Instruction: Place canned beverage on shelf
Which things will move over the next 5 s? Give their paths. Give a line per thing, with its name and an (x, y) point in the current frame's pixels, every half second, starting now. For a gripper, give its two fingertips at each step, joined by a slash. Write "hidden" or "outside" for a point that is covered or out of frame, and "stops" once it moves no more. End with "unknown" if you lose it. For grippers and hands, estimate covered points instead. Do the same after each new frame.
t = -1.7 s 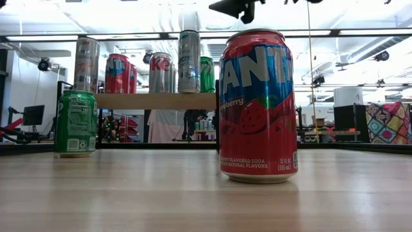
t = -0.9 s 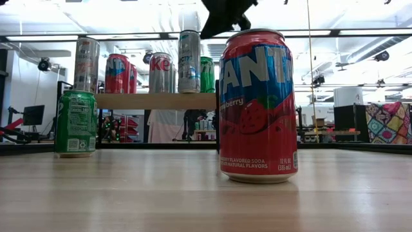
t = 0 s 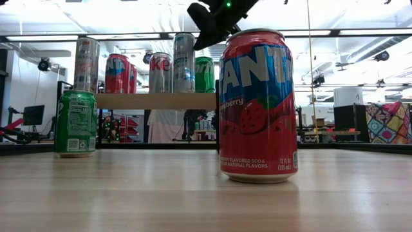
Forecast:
robot's left gripper: outside outside outside outside outside outside outside outside outside (148, 39)/(148, 39) (158, 58)/(158, 58)
robot's right gripper: (195, 49)/(195, 49) (191, 45)/(191, 45) (190, 44)/(190, 44) (189, 52)/(189, 52) (188, 52)/(188, 52) (185, 47)/(185, 47) (184, 49)/(184, 49) (182, 38)/(182, 38) (193, 11)/(193, 11) (200, 8)/(200, 8) (200, 9)/(200, 9)

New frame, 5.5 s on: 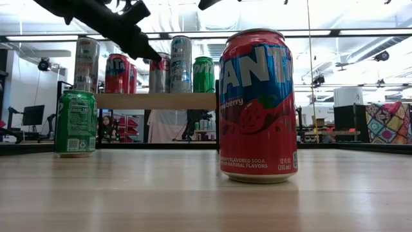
robot's left gripper: (160, 59)/(160, 59) (162, 64)/(162, 64) (161, 58)/(161, 58) (133, 27)/(133, 27) (127, 16)/(127, 16) (154, 42)/(154, 42) (159, 52)/(159, 52) (158, 60)/(158, 60) (159, 59)/(159, 59) (159, 58)/(159, 58) (150, 39)/(150, 39)
robot's right gripper: (200, 9)/(200, 9) (200, 9)/(200, 9) (200, 10)/(200, 10) (201, 10)/(201, 10) (200, 4)/(200, 4) outside outside stops

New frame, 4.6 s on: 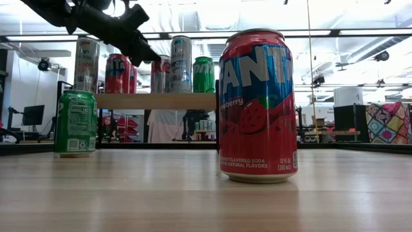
robot's left gripper: (159, 58)/(159, 58) (144, 28)/(144, 28) outside outside outside outside outside outside stops
robot's right gripper: outside outside outside (193, 0)/(193, 0) (304, 6)/(304, 6) outside outside outside/(263, 3) (276, 22)/(264, 45) (266, 38)/(258, 57) (262, 75)/(253, 87)

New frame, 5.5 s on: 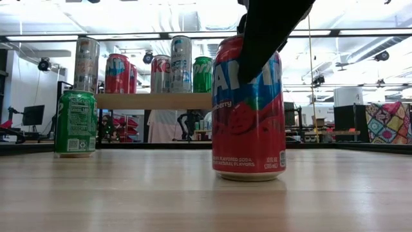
red strawberry Fanta can: (248, 108) (227, 66) (237, 40) (227, 44) (216, 50) (204, 58) (195, 58) (187, 53) (172, 30) (143, 9) (132, 0)
robot's left gripper: outside outside outside (163, 13)/(163, 13) (170, 37)/(169, 32) (181, 59)/(191, 57) (186, 62)/(199, 64) (187, 62)/(197, 64) (173, 40)/(182, 40) (144, 4)/outside (140, 4)/outside
robot's right gripper: (249, 79)/(245, 89) (231, 45)/(225, 56) (241, 27)/(235, 32) (235, 24)/(234, 31) (218, 38)/(223, 42) (208, 50)/(214, 52) (195, 42)/(202, 47) (190, 39)/(198, 46) (191, 11)/(198, 20) outside outside

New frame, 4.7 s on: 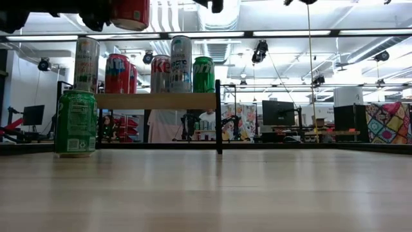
red strawberry Fanta can: (132, 0) (132, 1) (132, 2) (133, 2) (134, 2) (139, 2) (144, 1) (150, 0) (153, 3) (142, 15) (127, 29)
robot's left gripper: (140, 3)/outside (140, 5)/outside (140, 7)/outside (139, 8)/outside (141, 8)/outside (146, 6)/outside (143, 8)/outside (135, 12)/(139, 1) (119, 1)/outside outside outside
robot's right gripper: outside outside outside outside outside outside outside outside outside outside/(141, 4) (110, 8)/(126, 19)

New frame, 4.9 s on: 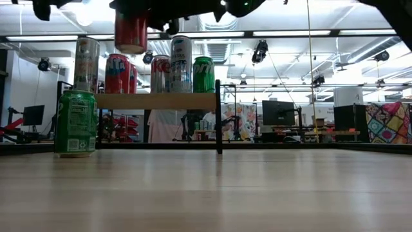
red strawberry Fanta can: (131, 26) (116, 38) (118, 39) (118, 49) (119, 59) (121, 66) (124, 69) (118, 57) (132, 7) (133, 3) (124, 14)
robot's right gripper: (115, 5)/(130, 16) (97, 20)/(114, 29) (103, 21)/(119, 31) (102, 34)/(119, 43) (106, 43)/(123, 51) (108, 51)/(125, 58) (111, 53)/(128, 60) (104, 41)/(122, 49) outside/(134, 2) outside outside/(126, 9)

